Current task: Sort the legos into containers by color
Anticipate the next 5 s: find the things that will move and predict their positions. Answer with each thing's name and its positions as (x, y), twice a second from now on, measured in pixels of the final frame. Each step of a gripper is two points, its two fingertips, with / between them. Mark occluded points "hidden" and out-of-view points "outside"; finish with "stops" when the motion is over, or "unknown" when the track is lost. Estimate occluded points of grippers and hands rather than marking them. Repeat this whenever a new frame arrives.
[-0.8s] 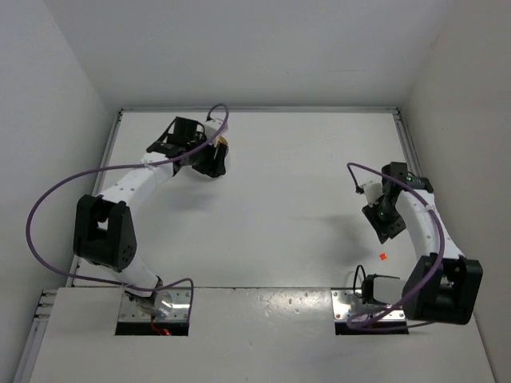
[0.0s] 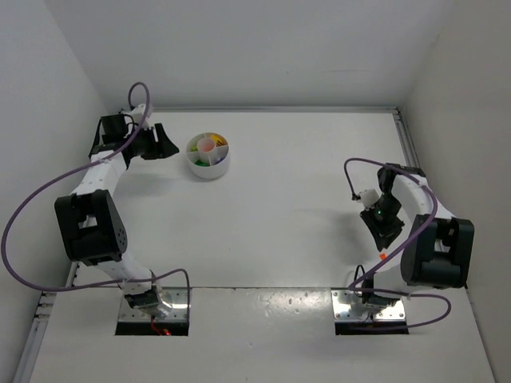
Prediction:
small orange lego: (383, 256) (383, 256) (383, 256) (383, 256) (383, 256) hidden hidden (385, 250) (353, 179) (281, 107) (224, 140)
robot's left gripper: (168, 150)/(180, 149) (169, 155)/(179, 153) (170, 155)/(180, 153) (170, 154)/(180, 152) (170, 152)/(180, 150) (171, 153)/(180, 151) (170, 153)/(180, 150) (170, 152)/(180, 149) (167, 151)/(178, 149) (160, 150)/(174, 150) (157, 159)/(172, 158)
robot's right gripper: (380, 250)/(384, 247) (377, 259)/(383, 256) (379, 256)/(386, 253) (380, 259)/(387, 257) (379, 259)/(386, 258) (382, 262)/(389, 260) (386, 263)/(387, 262) (382, 249)/(384, 248) (354, 180)/(355, 179) (279, 98)/(280, 98) (220, 138)/(221, 137)

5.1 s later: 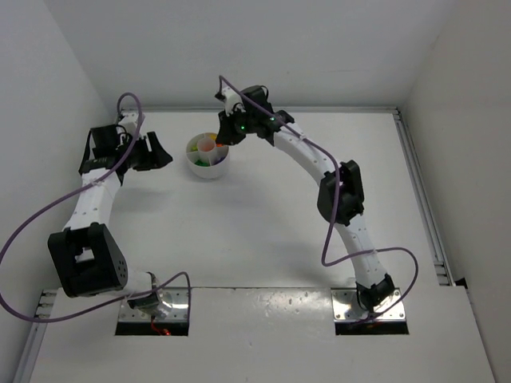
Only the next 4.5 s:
small orange lego: (219, 144) (209, 139) (205, 148) (205, 148) hidden hidden hidden hidden hidden hidden
round white divided container: (208, 155) (208, 155) (208, 155) (208, 155) (208, 155) (208, 155) (205, 153) (193, 147) (172, 140) (147, 136)
robot's left gripper: (157, 159)/(172, 158) (157, 163)/(172, 162) (157, 163)/(172, 162) (157, 164)/(172, 162) (199, 167)/(209, 173) (239, 174)/(242, 176) (239, 168)/(243, 170) (212, 163)/(216, 165) (196, 152)/(201, 153) (173, 143)/(181, 144)
robot's right gripper: (218, 139)/(219, 138) (207, 133)/(208, 132) (203, 144)/(205, 143) (203, 142)/(206, 140) (227, 123)/(237, 116) (303, 149)/(317, 143) (304, 147)/(319, 141) (301, 147)/(316, 141) stops

